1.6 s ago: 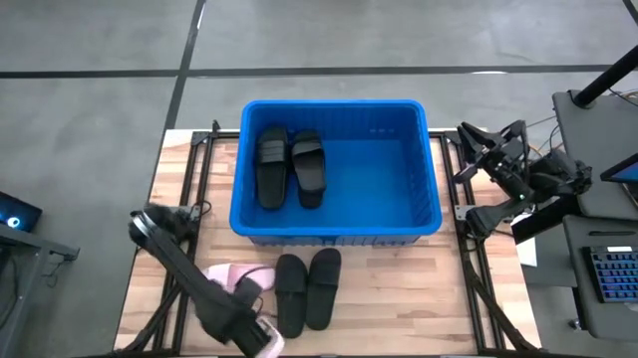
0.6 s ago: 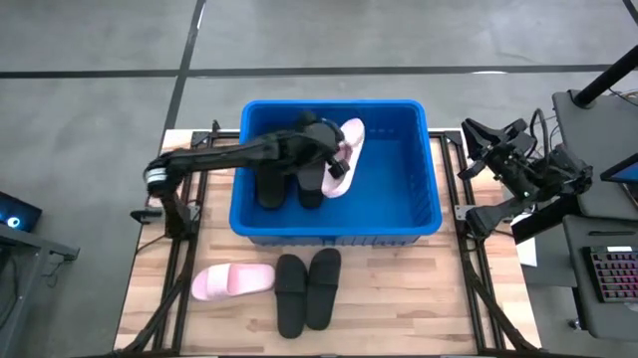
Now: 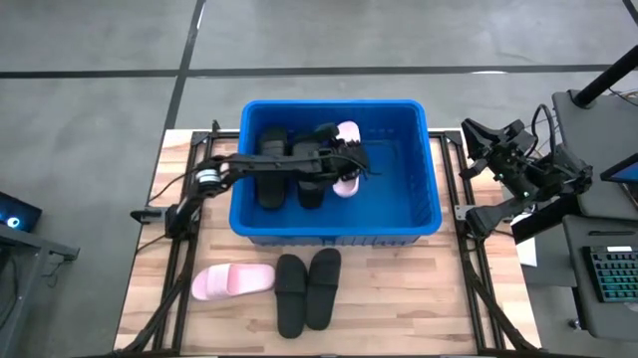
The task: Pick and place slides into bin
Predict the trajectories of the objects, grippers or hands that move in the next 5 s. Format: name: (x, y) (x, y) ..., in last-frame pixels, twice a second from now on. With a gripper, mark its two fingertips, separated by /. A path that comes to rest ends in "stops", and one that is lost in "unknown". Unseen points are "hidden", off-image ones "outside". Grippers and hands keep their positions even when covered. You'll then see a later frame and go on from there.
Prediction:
robot's left gripper: (342, 138)/(342, 138) (342, 141)/(342, 141) (338, 138)/(338, 138) (340, 138)/(344, 149) (342, 140)/(346, 156) (345, 144)/(351, 161) (312, 205)/(322, 216) (235, 285)/(256, 288) (222, 291)/(241, 291) (209, 284)/(224, 283) (219, 287)/(219, 288)

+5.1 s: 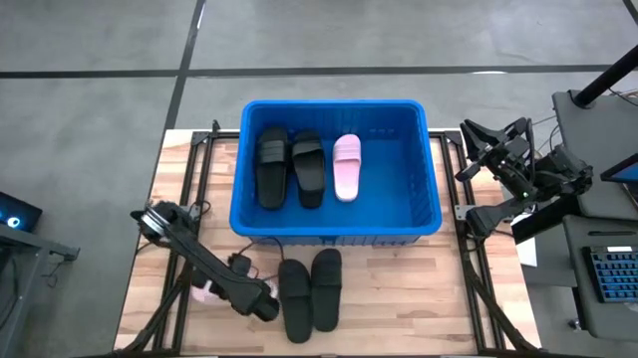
pink slide: (233, 290) (288, 245) (332, 178) (349, 149) (351, 159) (347, 158) stops
robot's left gripper: (217, 287)/(218, 287) (277, 250)/(277, 250) (318, 140)/(318, 140) (338, 120)/(338, 120) (348, 138)/(348, 138) (339, 136)/(339, 136) (336, 135)/(339, 142) (338, 125)/(345, 146) (335, 136)/(339, 159) (352, 161)/(361, 190) (314, 252)/(323, 280)

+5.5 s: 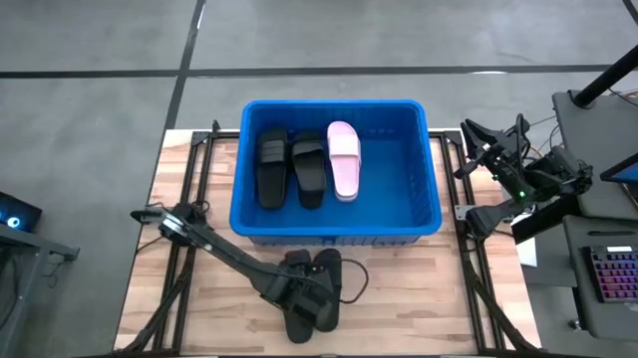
black slide: (326, 289) (326, 289) (334, 293) (346, 298) (357, 294) (376, 278) (387, 196) (385, 164) (382, 158) stops
robot's left gripper: (314, 272)/(320, 299) (328, 263)/(332, 288) (332, 266)/(333, 276) (349, 277)/(349, 277) (375, 276)/(375, 276) (380, 264)/(380, 264) (386, 169)/(386, 169) (379, 135)/(379, 135) stops
robot's right gripper: (462, 123)/(465, 121) (462, 123)/(464, 121) (462, 123)/(464, 121) (460, 124)/(463, 122) (460, 125)/(462, 123) (457, 128)/(459, 125) (463, 122)/(466, 120) (480, 109)/(482, 107) stops

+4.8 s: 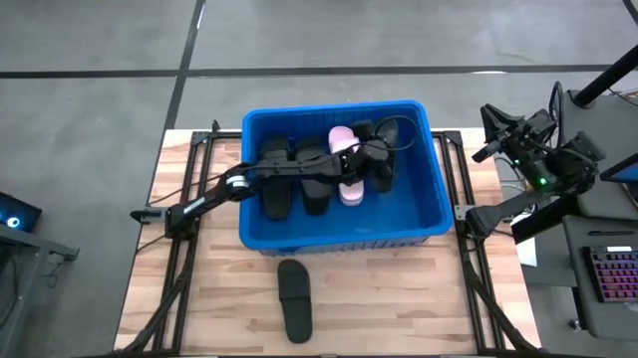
black slide: (382, 155) (385, 163) (388, 169) (389, 173) (386, 171) stops
robot's left gripper: (382, 133)/(382, 133) (380, 129)/(386, 140) (383, 131)/(392, 151) (383, 140)/(389, 162) (371, 134)/(385, 151) (381, 152)/(394, 168) (394, 169)/(397, 184) (344, 153)/(344, 155) (282, 133)/(282, 135) (226, 125)/(227, 127) (213, 130)/(214, 131)
robot's right gripper: (482, 108)/(484, 106) (482, 108)/(484, 106) (482, 108)/(484, 106) (482, 108)/(484, 106) (482, 108)/(484, 106) (481, 109)/(483, 107) (474, 113)/(477, 111) (428, 193)/(427, 188) (377, 224)/(375, 206) (309, 284)/(308, 266) (295, 311)/(295, 297)

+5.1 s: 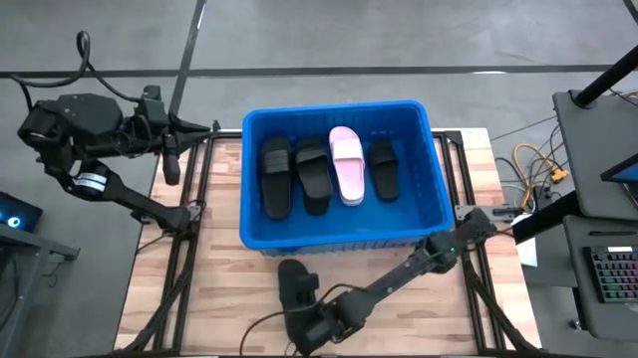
black slide: (295, 300) (296, 297) (302, 325) (324, 298) (370, 210) (398, 167) (393, 166) (389, 163) stops
robot's left gripper: (213, 131)/(213, 133) (215, 133)/(216, 135) (223, 138)/(224, 140) (231, 141)/(232, 143) (242, 140)/(243, 142) (270, 141)/(270, 142) (289, 142)/(290, 143) (288, 131)/(289, 132) stops
robot's right gripper: (293, 313)/(292, 300) (293, 294)/(293, 286) (292, 293)/(292, 293) (302, 302)/(302, 302) (381, 180)/(381, 180) (402, 144)/(402, 144) (391, 148)/(391, 148) (383, 147)/(383, 147) (382, 146)/(382, 142) (386, 156)/(387, 145) (388, 163)/(390, 148)

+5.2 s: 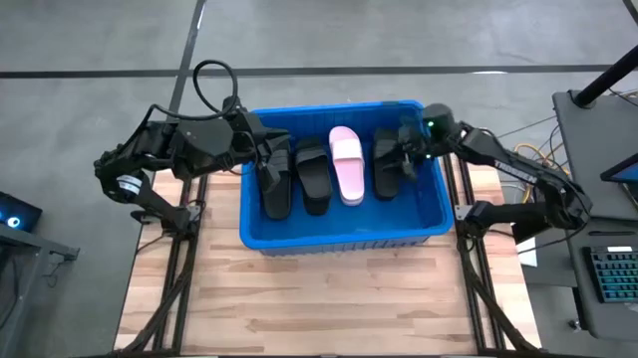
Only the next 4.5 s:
robot's left gripper: (288, 132)/(289, 133) (288, 131)/(289, 133) (294, 138)/(295, 139) (296, 139)/(297, 141) (317, 186)/(317, 188) (262, 191)/(262, 193) (252, 200)/(252, 201) stops
robot's right gripper: (380, 166)/(382, 155) (419, 166)/(419, 165) (422, 192)/(422, 192) (427, 191)/(427, 191) (423, 187)/(423, 187) (426, 181)/(426, 181) (419, 180)/(419, 180) (412, 184)/(412, 184) stops

